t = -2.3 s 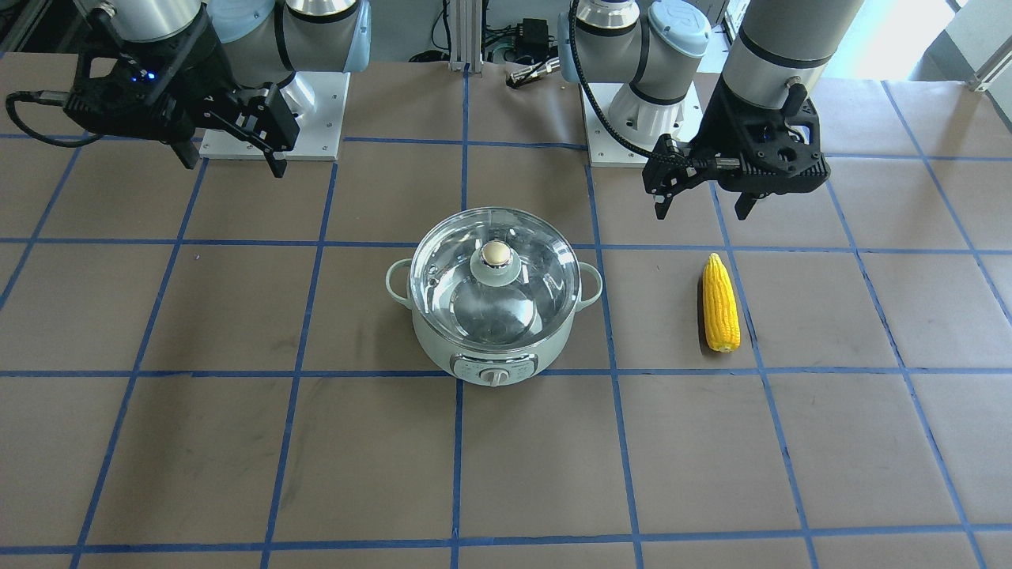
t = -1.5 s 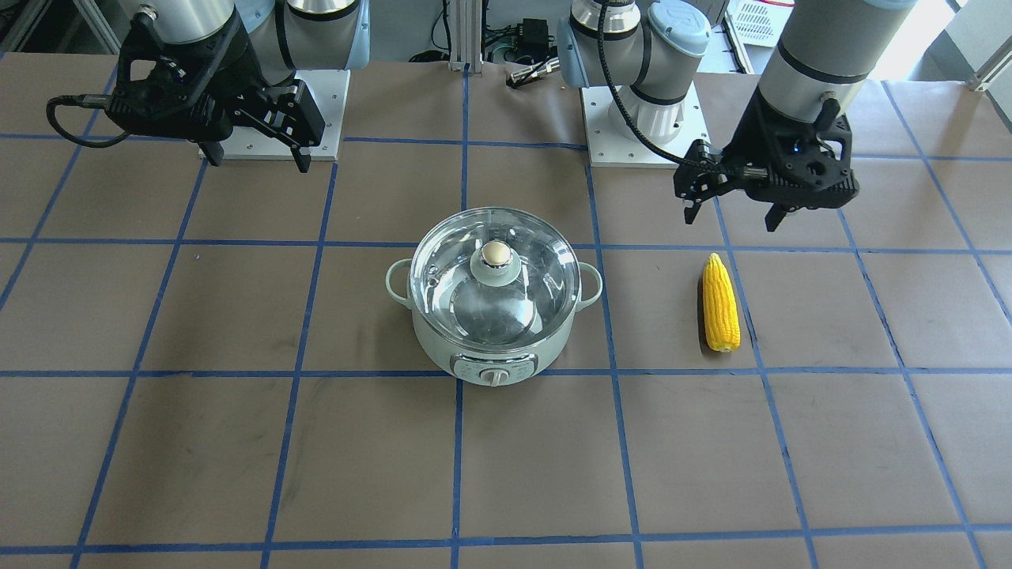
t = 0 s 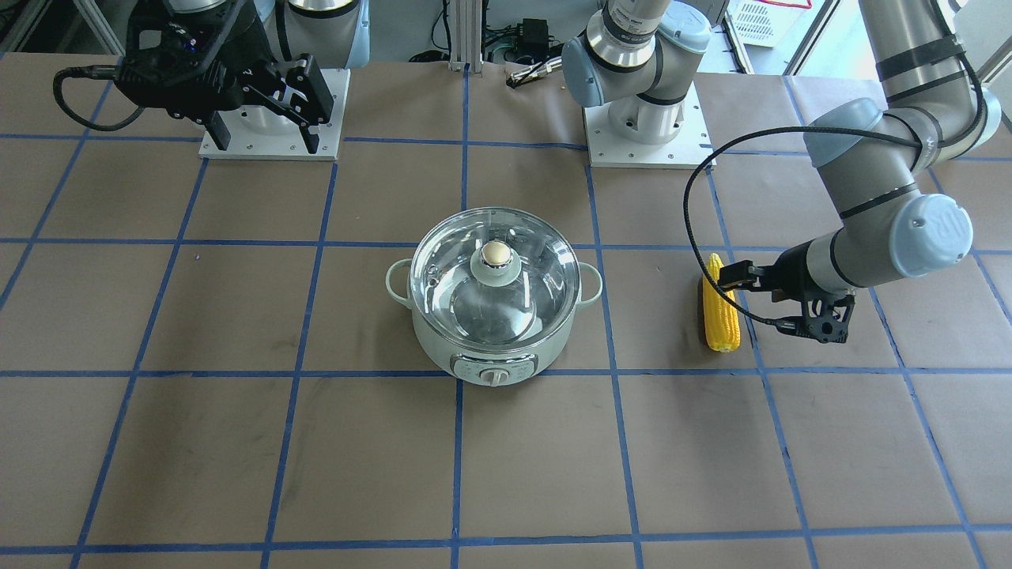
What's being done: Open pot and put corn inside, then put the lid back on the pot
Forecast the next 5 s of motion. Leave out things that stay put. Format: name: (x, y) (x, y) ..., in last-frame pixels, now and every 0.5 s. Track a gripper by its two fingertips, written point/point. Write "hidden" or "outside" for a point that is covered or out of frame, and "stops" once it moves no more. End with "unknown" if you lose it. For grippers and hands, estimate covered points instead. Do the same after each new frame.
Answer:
yellow corn cob: (719, 305) (719, 305) (719, 305) (719, 304) (719, 304) (727, 291) (787, 250) (796, 245) (800, 243) (804, 240) (809, 235)
robot's left gripper: (769, 305)/(720, 297) (742, 301)/(696, 292) (737, 311)/(692, 301) (731, 315)/(692, 306) (720, 313)/(699, 309) (734, 293)/(713, 289) (784, 255)/(764, 254) (793, 242)/(775, 243) (797, 241)/(779, 242) stops

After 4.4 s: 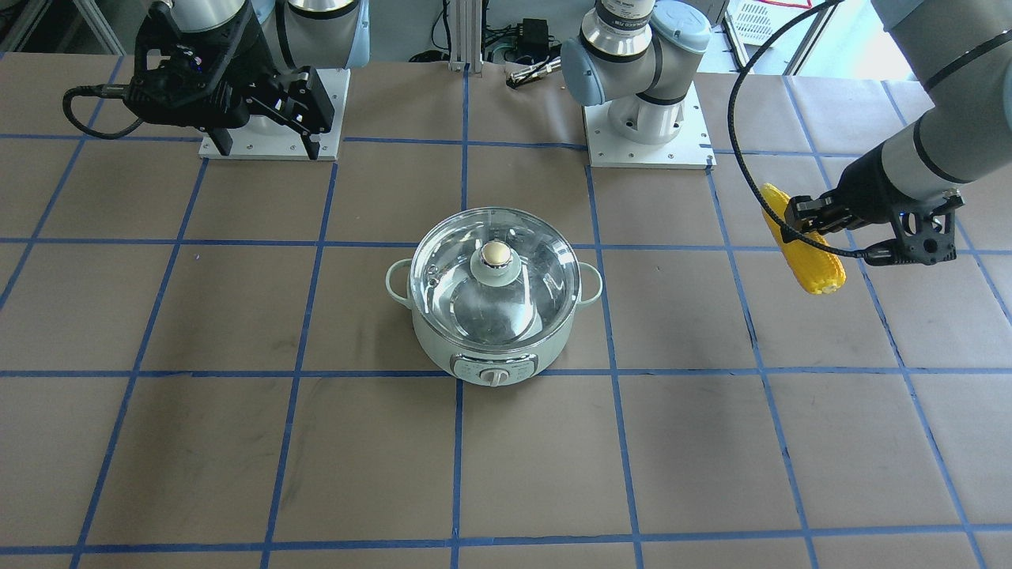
yellow corn cob: (803, 242) (808, 236) (810, 233) (810, 228) (806, 223) (803, 224) (801, 226) (797, 231) (787, 235) (757, 226) (667, 241)
glass pot lid: (495, 275) (495, 275) (495, 275) (495, 275) (495, 275) (495, 275) (495, 275) (496, 276) (495, 275) (486, 265) (389, 229)
robot's left gripper: (798, 241)/(779, 242) (801, 238)/(782, 239) (803, 232)/(784, 233) (804, 224)/(785, 226) (801, 222)/(781, 223) (800, 222)/(780, 223) (797, 224)/(777, 225) (794, 233)/(773, 234) (788, 235)/(767, 236) (761, 225)/(740, 225) (671, 218)/(650, 217)
robot's right gripper: (308, 154)/(224, 148) (308, 154)/(223, 148) (307, 154)/(223, 148) (307, 154)/(222, 148) (350, 172)/(270, 161) (506, 239)/(437, 229) (524, 264)/(461, 254) (518, 270)/(464, 261) (508, 271)/(474, 265) (499, 254)/(463, 249) (403, 189)/(361, 184)

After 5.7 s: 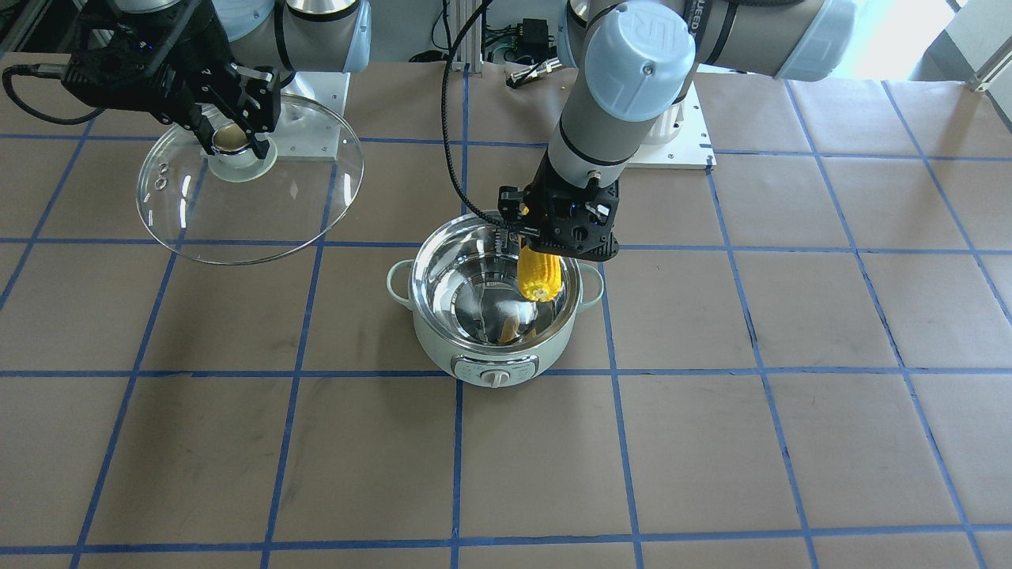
yellow corn cob: (539, 262) (524, 281) (517, 289) (513, 294) stops
glass pot lid: (250, 177) (245, 176) (244, 175) (245, 174) (246, 172) (260, 184) (275, 197) (335, 221) (455, 260) (494, 269) (504, 267)
robot's left gripper: (550, 246)/(528, 243) (530, 274)/(509, 270) (511, 280)/(491, 276) (508, 283)/(487, 280) (532, 283)/(473, 273) (577, 281)/(511, 274) (661, 292)/(590, 284) (760, 262)/(686, 252) (798, 216)/(718, 214) (802, 190)/(720, 189) (795, 195)/(715, 193)
robot's right gripper: (257, 151)/(211, 146) (248, 149)/(202, 145) (248, 148)/(203, 144) (250, 145)/(204, 141) (251, 144)/(205, 140) (254, 142)/(208, 139) (257, 151)/(211, 146) (348, 197)/(305, 190) (493, 254)/(455, 248) (518, 260)/(484, 254) (516, 259)/(482, 253)

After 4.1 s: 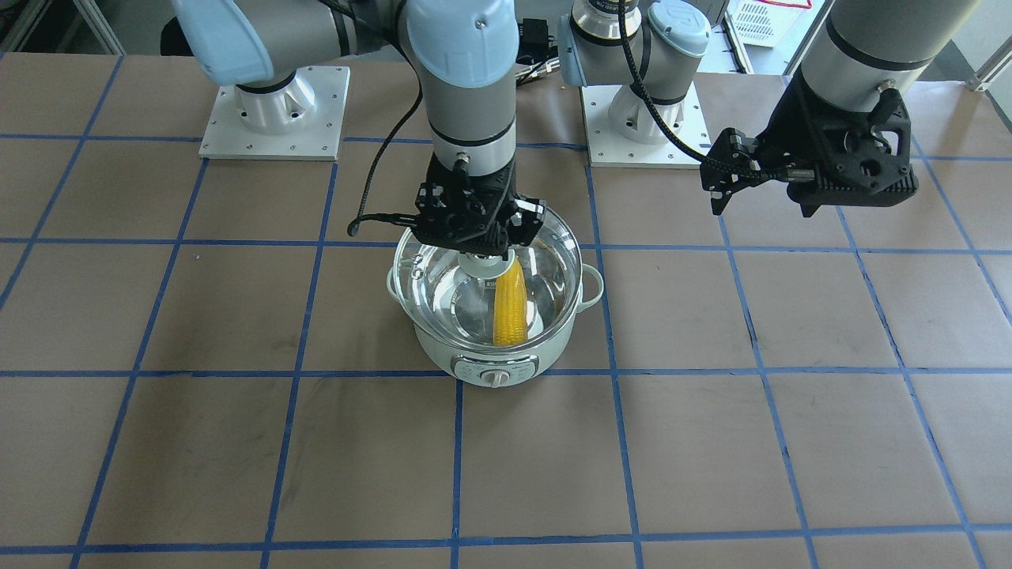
robot's left gripper: (799, 208)/(719, 207) (801, 190)/(719, 188) (794, 196)/(714, 194) (789, 198)/(709, 196) (785, 200)/(707, 198) (775, 199)/(696, 198) stops
robot's right gripper: (510, 259)/(474, 253) (519, 260)/(484, 254) (516, 259)/(482, 252) (512, 261)/(478, 255) (510, 264)/(476, 259) (509, 266)/(475, 260) (509, 267)/(475, 261) (510, 270)/(476, 264) (510, 272)/(476, 266) (520, 271)/(463, 261) (501, 257)/(433, 245)

